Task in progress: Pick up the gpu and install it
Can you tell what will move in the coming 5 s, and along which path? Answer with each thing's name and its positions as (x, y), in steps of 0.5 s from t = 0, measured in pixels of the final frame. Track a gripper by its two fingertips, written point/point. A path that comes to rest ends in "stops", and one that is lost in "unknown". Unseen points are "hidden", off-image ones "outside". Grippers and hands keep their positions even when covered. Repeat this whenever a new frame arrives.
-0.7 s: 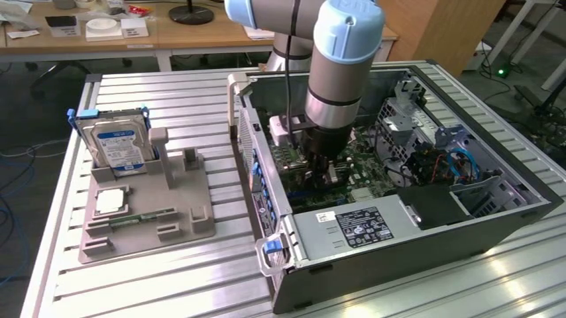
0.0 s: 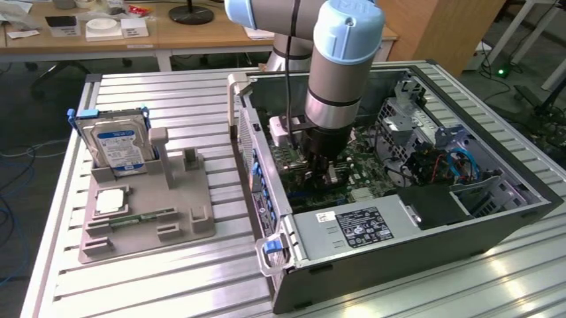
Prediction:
gripper: (312, 184)/(315, 191) (312, 184)/(315, 191) (311, 184)/(315, 192) (311, 186)/(314, 193) (311, 186)/(314, 193) (311, 185)/(314, 193) (312, 179)/(317, 190) (314, 174)/(319, 184) (316, 168)/(321, 179) (318, 163)/(323, 174) (319, 166)/(321, 171)

